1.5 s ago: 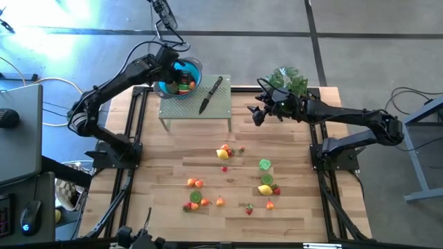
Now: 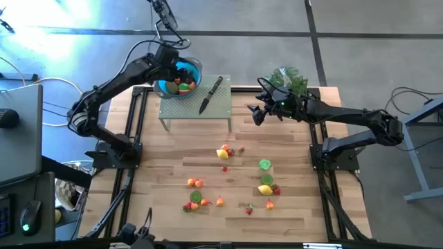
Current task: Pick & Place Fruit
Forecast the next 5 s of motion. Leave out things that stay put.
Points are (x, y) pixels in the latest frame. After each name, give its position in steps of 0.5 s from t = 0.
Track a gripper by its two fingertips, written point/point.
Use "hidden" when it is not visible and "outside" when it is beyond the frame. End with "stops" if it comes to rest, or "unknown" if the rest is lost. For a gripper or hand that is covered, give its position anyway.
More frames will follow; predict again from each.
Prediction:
robot's left gripper: (178, 73)/(186, 75) (179, 71)/(185, 73) (185, 69)/(189, 70) (191, 73)/(195, 74) (197, 80)/(200, 81) (204, 94)/(207, 96) (200, 112)/(203, 115) (197, 118)/(198, 119) (198, 127)/(198, 127) (199, 133)/(199, 133) (195, 141)/(195, 141)
robot's right gripper: (248, 106)/(256, 98) (248, 106)/(255, 98) (248, 106)/(255, 99) (248, 107)/(255, 99) (247, 109)/(254, 101) (245, 114)/(251, 105) (245, 114)/(251, 106) (240, 120)/(245, 112) (239, 131)/(242, 123) (246, 144)/(248, 135) (237, 141)/(237, 130)

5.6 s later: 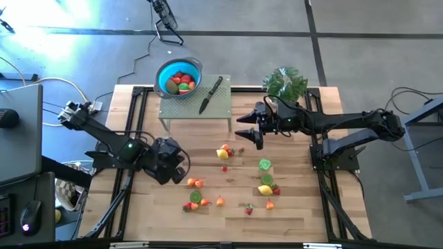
robot's left gripper: (184, 158)/(184, 158) (180, 164)/(180, 164) (176, 165)/(179, 173) (180, 162)/(186, 178) (183, 169)/(188, 185) (188, 177)/(193, 192) (188, 172)/(192, 187) stops

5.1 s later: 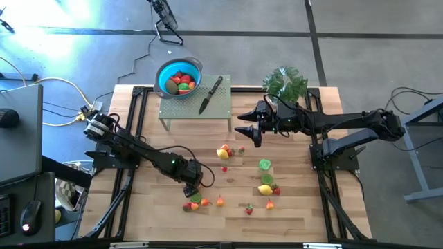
small orange-yellow toy fruit: hidden hidden hidden hidden (194, 181) (199, 167) (206, 150) (201, 122) (195, 91) hidden hidden
robot's left gripper: (188, 174)/(193, 186) (191, 178)/(194, 184) (191, 179)/(193, 184) (190, 182)/(192, 187) (189, 179)/(191, 184) (198, 170)/(200, 175) (208, 146)/(211, 152) (204, 121)/(208, 127) (193, 88)/(198, 91) (175, 72)/(181, 74) (180, 78)/(186, 79)

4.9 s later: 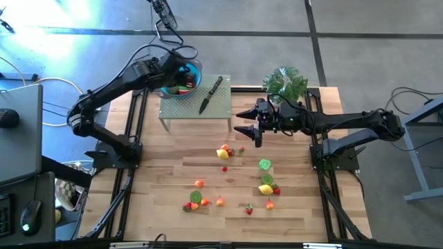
robot's left gripper: (179, 76)/(185, 77) (180, 82)/(186, 83) (178, 81)/(185, 82) (178, 80)/(186, 82) (184, 82)/(186, 82) (194, 86)/(194, 86) (197, 86)/(197, 86) (209, 81)/(209, 81) (220, 94)/(220, 95) (215, 101)/(215, 101) (209, 108)/(209, 108)

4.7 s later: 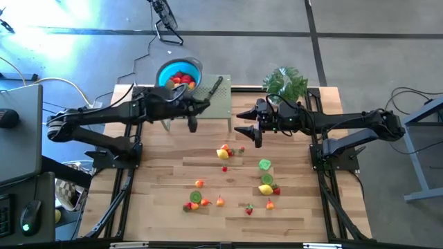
robot's left gripper: (210, 104)/(210, 104) (209, 109)/(209, 109) (210, 114)/(210, 115) (211, 133)/(211, 133) (198, 133)/(198, 133) (192, 137)/(192, 138) stops
robot's right gripper: (235, 128)/(237, 117) (234, 128)/(236, 116) (236, 139)/(235, 128) (237, 150)/(236, 138) (235, 137)/(236, 131) (235, 138)/(236, 134) (236, 144)/(236, 143) (244, 144)/(244, 144) stops

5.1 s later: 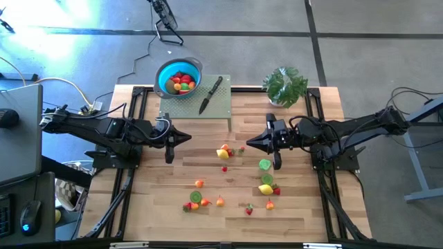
robot's left gripper: (192, 137)/(192, 137) (192, 137)/(192, 137) (192, 138)/(193, 139) (192, 154)/(192, 154) (189, 160)/(189, 160) (190, 179)/(190, 179) (195, 181)/(195, 182) (192, 175)/(199, 185) (193, 172)/(202, 183) (191, 179)/(200, 190) (193, 179)/(202, 189)

